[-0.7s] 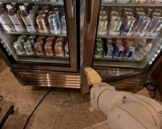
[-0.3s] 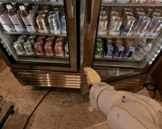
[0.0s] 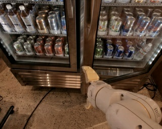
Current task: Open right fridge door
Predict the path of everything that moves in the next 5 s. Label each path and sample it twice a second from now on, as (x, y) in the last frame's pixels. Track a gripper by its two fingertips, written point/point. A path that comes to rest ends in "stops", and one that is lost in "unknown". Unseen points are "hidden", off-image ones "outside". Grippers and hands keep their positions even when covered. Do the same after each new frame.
steel-framed glass fridge door: (120, 42) (120, 42) (120, 43) (120, 43) (121, 44) (123, 45) (124, 47) (126, 49) (128, 52) (127, 50) (125, 48)
robot gripper: (83, 67)/(86, 106) (110, 64)/(93, 99) (122, 64)/(97, 96) (126, 64)/(98, 95) (135, 56)/(101, 90) (143, 50)/(103, 87) (135, 49)/(100, 89) (122, 54)/(96, 95) (115, 61)/(93, 103) (106, 64)/(91, 106) (95, 64)/(90, 106)

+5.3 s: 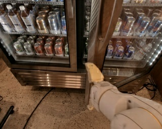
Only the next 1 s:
steel-framed glass fridge door: (124, 47) (127, 49) (132, 54)
robot gripper: (86, 64)/(89, 107) (85, 63)/(87, 105) (92, 61)/(86, 103)

